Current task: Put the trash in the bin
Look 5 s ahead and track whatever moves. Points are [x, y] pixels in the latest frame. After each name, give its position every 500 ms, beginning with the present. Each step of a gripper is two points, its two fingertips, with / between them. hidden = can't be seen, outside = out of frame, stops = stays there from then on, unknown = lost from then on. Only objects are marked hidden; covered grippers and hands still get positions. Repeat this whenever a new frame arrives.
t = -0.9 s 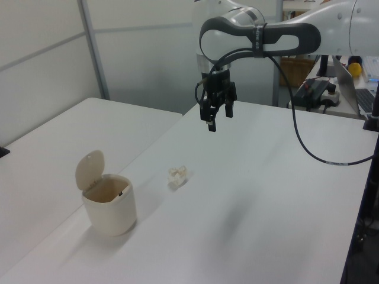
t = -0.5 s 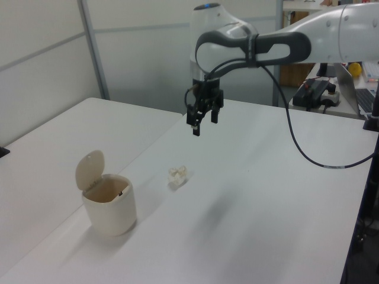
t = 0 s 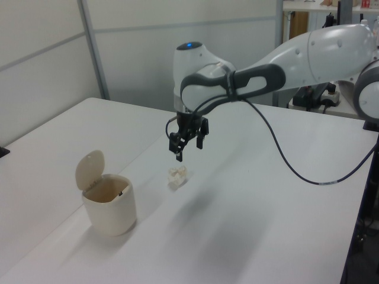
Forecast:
crumpled white paper ball: [177, 176] [177, 176] [177, 176] [177, 176] [177, 176] [175, 177] [160, 162] [136, 154] [121, 171] hidden hidden
gripper: [199, 148]/[180, 160] [193, 155]/[176, 167] [189, 160]/[173, 174] [186, 170]/[170, 184] [185, 171]/[170, 185] [179, 175]/[172, 181] [171, 166]/[168, 168] [141, 154]/[137, 155] [123, 173]/[118, 174] [131, 168]/[111, 174] [162, 171]/[138, 185]

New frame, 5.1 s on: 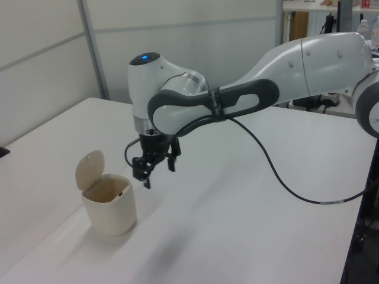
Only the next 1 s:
gripper: [170, 171]/[147, 186] [193, 157]/[174, 175] [199, 148]/[180, 164]

